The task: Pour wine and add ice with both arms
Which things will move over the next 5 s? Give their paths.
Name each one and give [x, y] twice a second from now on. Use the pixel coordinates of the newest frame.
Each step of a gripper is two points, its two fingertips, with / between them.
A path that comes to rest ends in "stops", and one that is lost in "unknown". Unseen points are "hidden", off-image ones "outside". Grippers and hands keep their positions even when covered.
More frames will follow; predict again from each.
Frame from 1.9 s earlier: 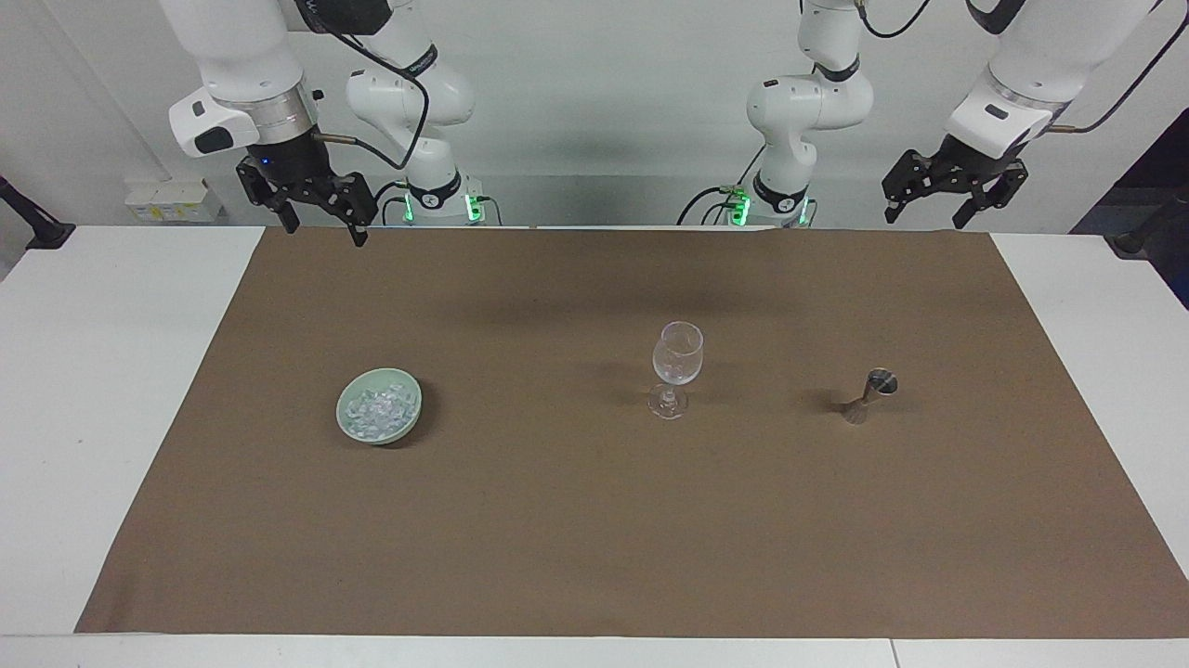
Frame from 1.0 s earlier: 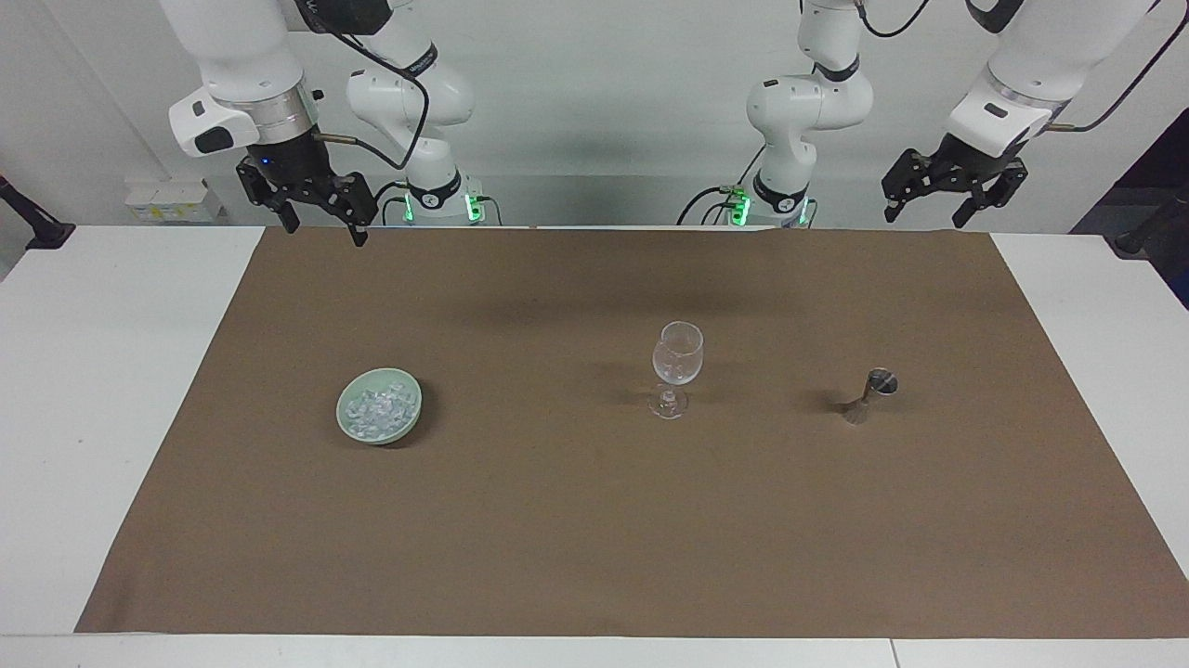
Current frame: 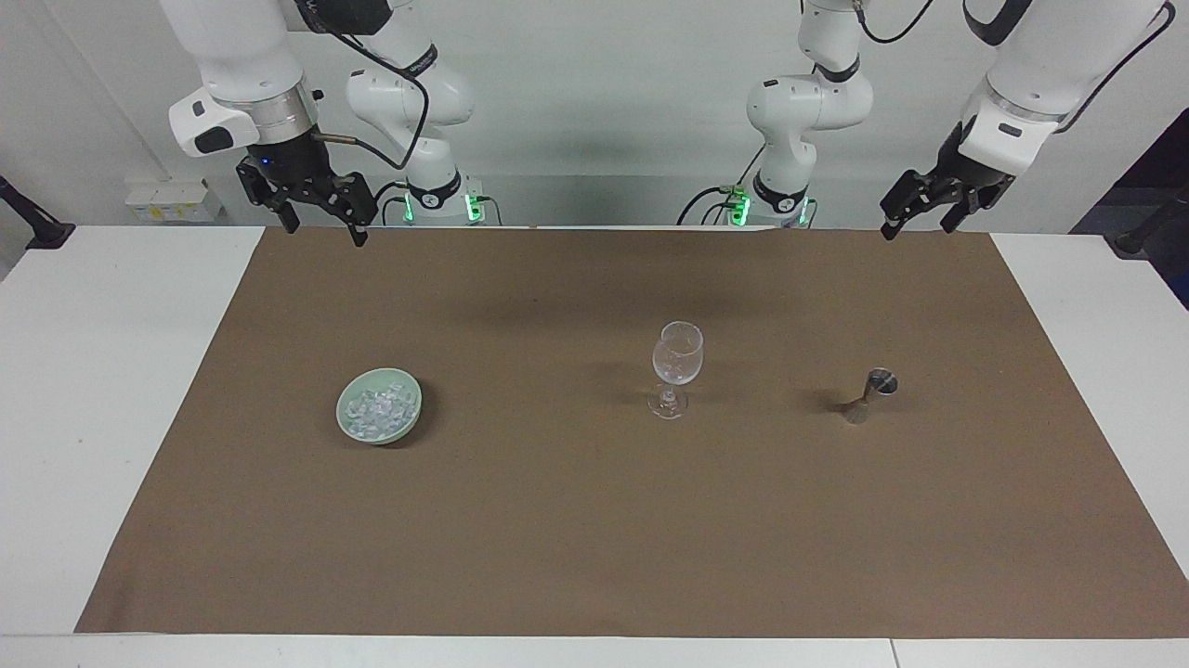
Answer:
robot's left gripper: [889, 235]/[944, 228] [884, 259]/[922, 236] [910, 275]/[914, 240] [948, 312]/[933, 271] [965, 370]/[939, 325] [959, 412]/[928, 367] [933, 424]/[904, 380] [905, 428]/[878, 385] [878, 428]/[854, 385] [883, 427]/[858, 384] [880, 421]/[863, 392]

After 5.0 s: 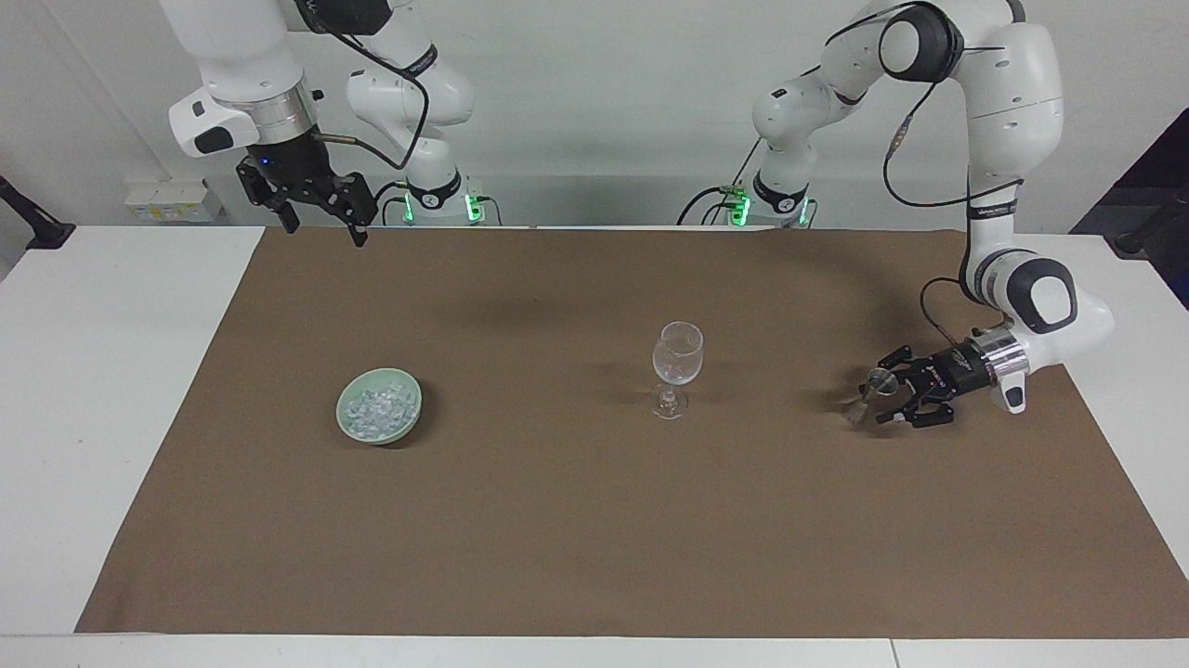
metal jigger: [869, 395] [869, 397] [871, 399] [870, 400] [879, 393] [891, 383] [872, 371] [837, 364] [777, 347] [735, 329] [732, 327]
robot's left gripper: [880, 421]/[862, 392] [876, 419]/[862, 395] [870, 413]/[863, 401] [869, 412]/[863, 401] [881, 405]/[874, 394] [892, 396]/[885, 385] [868, 382]/[862, 370] [837, 378]/[832, 365] [773, 363]/[770, 350] [730, 340]/[730, 328] [727, 340]/[728, 328]

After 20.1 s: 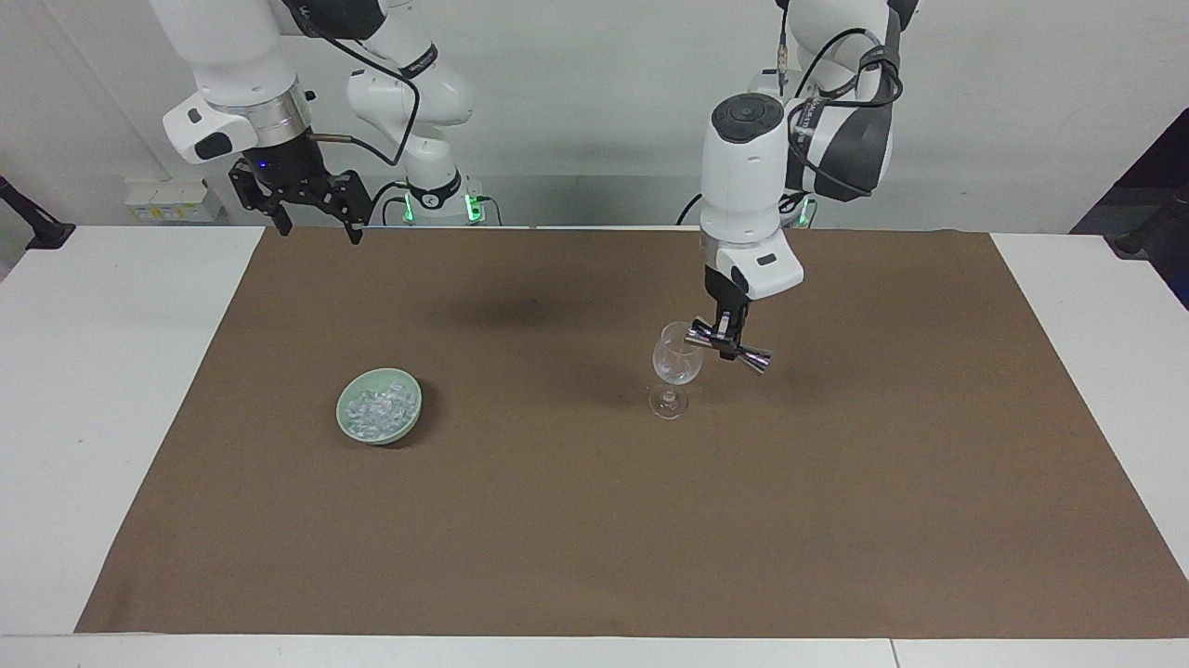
metal jigger: [728, 345] [728, 345] [728, 345] [732, 345] [755, 352] [800, 360] [851, 372] [884, 382] [898, 383] [894, 385] [876, 388]
robot's left gripper: [728, 357]/[732, 347] [728, 357]/[732, 347] [728, 357]/[732, 346] [727, 356]/[730, 345] [750, 362]/[749, 350] [803, 373]/[799, 360] [853, 384]/[846, 371] [886, 398]/[876, 386] [901, 396]/[890, 386] [899, 401]/[888, 393] [878, 402]/[866, 394]
robot's right gripper: [290, 231]/[355, 239] [290, 231]/[356, 239] [291, 231]/[356, 239] [291, 231]/[356, 239] [291, 231]/[356, 239] [290, 250]/[354, 256] [297, 290]/[358, 295] [309, 341]/[367, 345] [330, 380]/[385, 382] [345, 389]/[399, 390] [359, 400]/[396, 401]

